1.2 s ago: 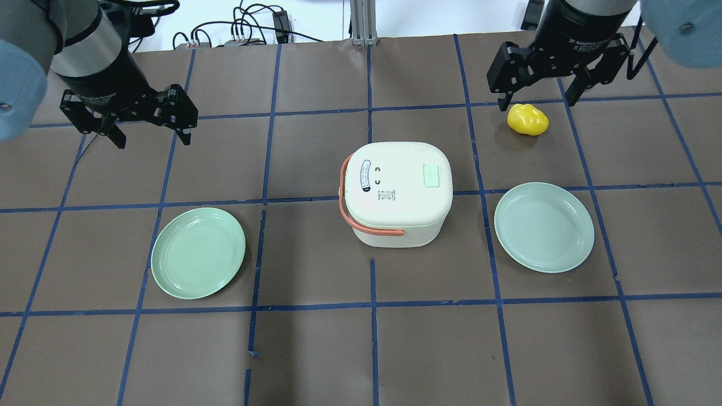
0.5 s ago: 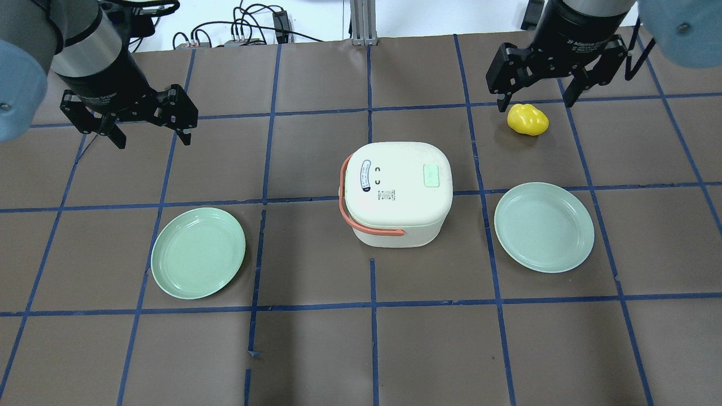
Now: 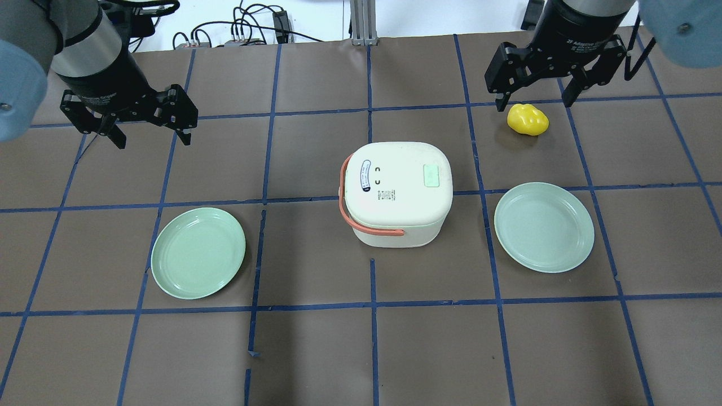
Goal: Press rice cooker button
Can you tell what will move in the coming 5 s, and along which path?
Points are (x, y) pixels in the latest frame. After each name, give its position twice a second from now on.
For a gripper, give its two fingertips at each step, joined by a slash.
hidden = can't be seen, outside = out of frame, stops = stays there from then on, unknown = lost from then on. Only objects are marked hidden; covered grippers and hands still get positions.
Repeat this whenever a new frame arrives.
robot's right gripper: (502, 106)/(564, 102) (504, 111)/(551, 108) (517, 125)/(518, 125) (471, 141)/(472, 141) (443, 150)/(443, 150) (442, 158)/(443, 158) (438, 165)/(438, 165) (434, 167)/(434, 167) stops

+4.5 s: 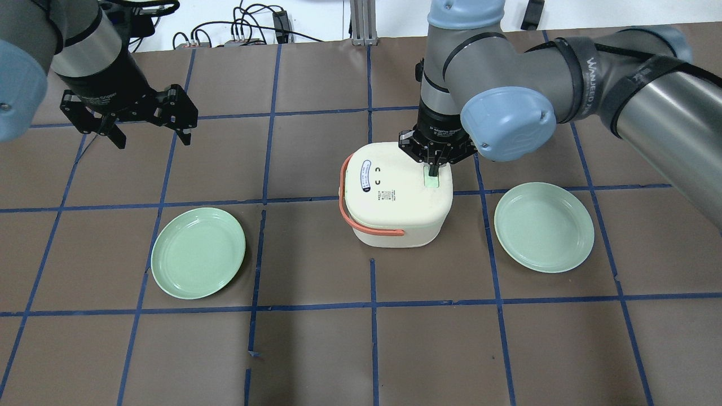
white rice cooker lid: (398, 183) (398, 183) (382, 173) (364, 162) (349, 153) stops
robot's right gripper: (434, 171)/(434, 171) (434, 172)/(434, 172) (422, 140)/(440, 141) (434, 95)/(470, 96) (483, 83)/(544, 79) (493, 109)/(554, 103) (493, 107)/(554, 104) (493, 106)/(554, 103) (493, 107)/(553, 103) (493, 109)/(553, 106) (494, 118)/(555, 116)

